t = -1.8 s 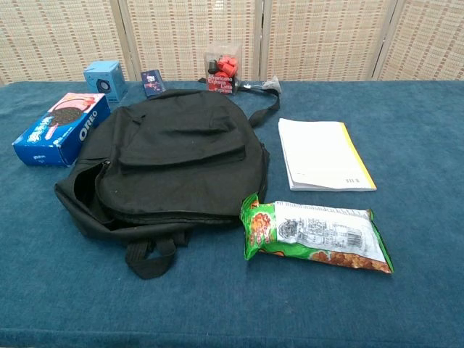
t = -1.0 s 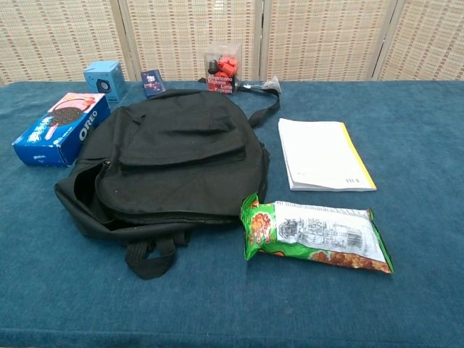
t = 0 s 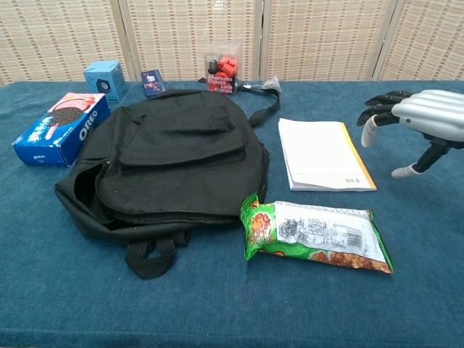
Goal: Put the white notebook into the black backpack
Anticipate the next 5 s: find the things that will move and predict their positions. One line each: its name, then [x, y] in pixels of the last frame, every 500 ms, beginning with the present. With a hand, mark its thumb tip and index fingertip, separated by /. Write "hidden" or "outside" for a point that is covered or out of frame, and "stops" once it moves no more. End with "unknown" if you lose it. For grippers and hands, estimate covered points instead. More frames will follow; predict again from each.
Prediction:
white notebook: [323, 154] [323, 155] [323, 155] [320, 154] [313, 151] [306, 146] [298, 142] [292, 139] [297, 138] [340, 100] [386, 46]
right robot hand: [393, 175]/[366, 145] [374, 183]/[344, 152] [376, 187]/[344, 155] [371, 188]/[336, 157] [356, 186]/[323, 154] [344, 179]/[315, 150] [330, 160]/[306, 141] [320, 146]/[310, 138] [329, 145]/[323, 138] [375, 79]/[369, 73] outside

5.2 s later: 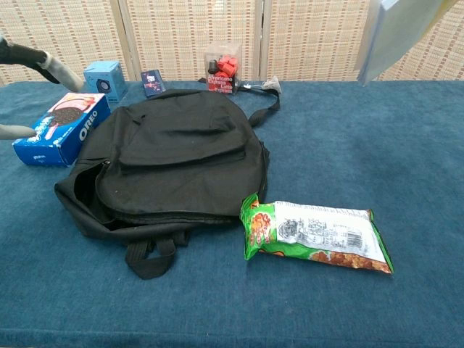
white notebook: [406, 20] [418, 15] [423, 17] [425, 20] [426, 19] [418, 16] [375, 17] [287, 32] [207, 72] [178, 118] [194, 176]
black backpack: [168, 167] [168, 167] [168, 167] [168, 167] [168, 167] [168, 165] [167, 160] [167, 150] [167, 147] stops
left robot hand: [35, 133]/[84, 90] [103, 184]/[152, 140] [123, 217]/[169, 175] [141, 206]/[169, 175] [152, 168]/[150, 157] [150, 147]/[149, 134] [141, 110]/[140, 93] [139, 89]/[137, 75] [144, 80]/[141, 66] [142, 78]/[138, 65] [136, 77]/[132, 64]
right robot hand: outside outside outside outside outside outside outside outside [272, 14]/[265, 12] [216, 79]/[212, 70] [234, 153]/[231, 147]

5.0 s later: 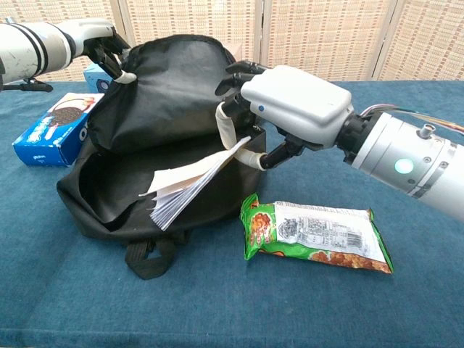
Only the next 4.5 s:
white notebook: [194, 176] [183, 170] [179, 166] [178, 166] [180, 168] [183, 169] [183, 170] hidden hidden hidden
black backpack: [167, 145] [166, 143] [164, 141] [163, 139] [163, 140] [165, 152] [167, 165] stops
left robot hand: [136, 77]/[132, 64] [132, 74]/[128, 61] [126, 73]/[122, 60] [120, 71]/[117, 58] [118, 79]/[115, 66] [115, 98]/[118, 81] [108, 109]/[122, 86] outside outside outside
right robot hand: [234, 153]/[231, 147] [221, 152]/[218, 147] [216, 151]/[213, 146] [217, 160]/[211, 149] [235, 168]/[212, 138] [302, 136]/[263, 88] [372, 104]/[334, 47] outside outside outside

